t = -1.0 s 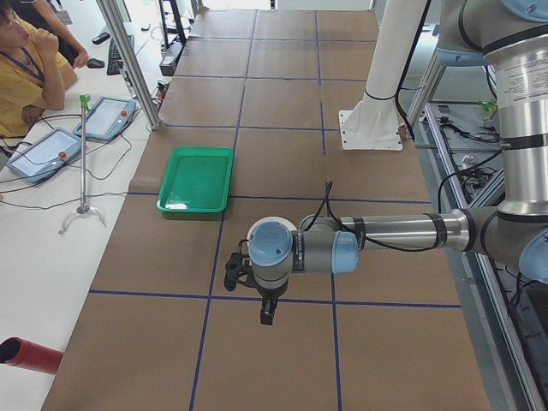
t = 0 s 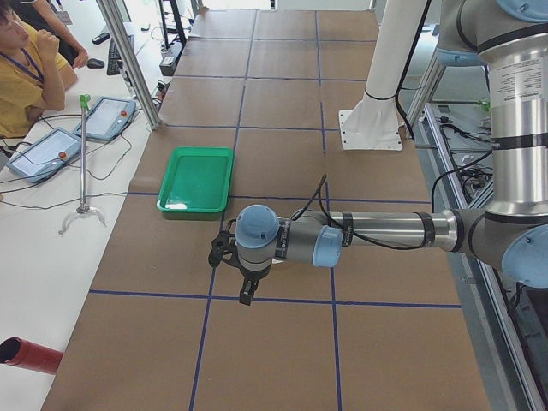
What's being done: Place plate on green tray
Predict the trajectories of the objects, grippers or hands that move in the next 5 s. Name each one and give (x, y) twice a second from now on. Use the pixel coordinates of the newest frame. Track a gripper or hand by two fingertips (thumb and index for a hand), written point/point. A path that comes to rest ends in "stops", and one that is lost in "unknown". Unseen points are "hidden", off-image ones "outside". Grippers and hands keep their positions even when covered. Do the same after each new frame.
white plate with yellow utensil: (272, 237) (272, 237) (272, 237) (272, 237) (272, 237) (272, 237) (267, 223) (261, 205) (254, 188) (230, 184) (205, 179)
black robot gripper: (244, 304)/(247, 298) (242, 295)/(246, 289) (244, 288)/(247, 282) (249, 282)/(253, 276) (254, 278)/(257, 272) (257, 275)/(261, 268) (252, 256)/(255, 250) (245, 234)/(248, 229) (238, 213)/(239, 209) (214, 206)/(216, 202) (191, 199)/(193, 195)
raised hand of person in yellow: (34, 37)/(41, 31) (21, 37)/(27, 27) (12, 37)/(17, 24) (11, 37)/(17, 26) (10, 40)/(13, 32) (9, 44)/(4, 45) stops

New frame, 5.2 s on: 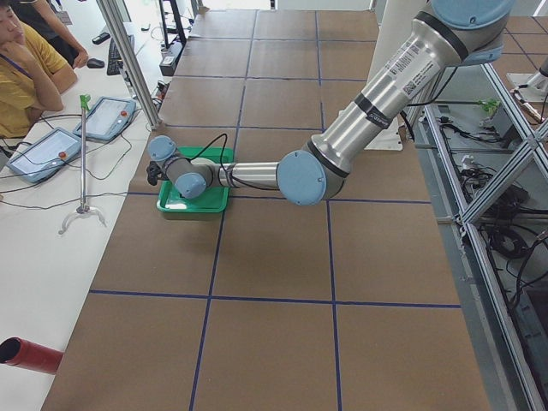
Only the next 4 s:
black robot gripper: (181, 196)/(184, 192) (189, 195)/(188, 189) (205, 217)/(204, 210) (225, 252)/(226, 245) (246, 287)/(248, 280) (254, 299)/(256, 292) stops
raised hand of person in yellow: (9, 45)/(3, 47) (9, 46)/(3, 47) (12, 46)/(8, 45) (16, 47)/(16, 42) (20, 47)/(23, 39) (27, 43)/(33, 36) (29, 40)/(36, 32) (26, 38)/(32, 28) (23, 37)/(28, 25)

